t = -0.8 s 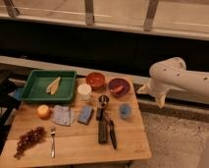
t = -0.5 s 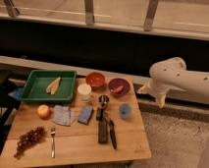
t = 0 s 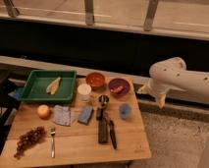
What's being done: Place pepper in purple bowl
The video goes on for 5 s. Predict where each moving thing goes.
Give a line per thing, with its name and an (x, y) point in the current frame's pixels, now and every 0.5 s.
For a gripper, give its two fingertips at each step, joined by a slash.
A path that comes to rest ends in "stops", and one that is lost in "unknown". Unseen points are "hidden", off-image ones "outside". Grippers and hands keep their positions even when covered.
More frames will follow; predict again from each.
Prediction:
robot's right gripper: (141, 94)/(162, 107) (141, 94)/(162, 107) (141, 94)/(162, 107) (139, 89)/(160, 102) (121, 79)/(142, 89) (106, 76)/(126, 84) (106, 76)/(126, 84) (106, 77)/(122, 89) (107, 78)/(122, 90) (107, 78)/(122, 90) (106, 76)/(121, 87)

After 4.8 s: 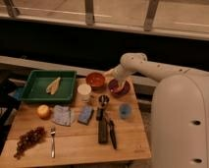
red pepper: (117, 90) (117, 90) (118, 90) (118, 90) (118, 89) (117, 87) (116, 84) (115, 81) (116, 78) (117, 76) (117, 80)
robot's right gripper: (106, 77)/(121, 88) (108, 77)/(121, 89) (111, 81)/(124, 94) (114, 82)/(125, 96) (115, 85)/(121, 93) (117, 88)/(118, 90) (117, 84)/(118, 86) (118, 80)/(120, 82) (120, 76)/(122, 77) (120, 74)/(122, 76) (122, 79)/(123, 81)

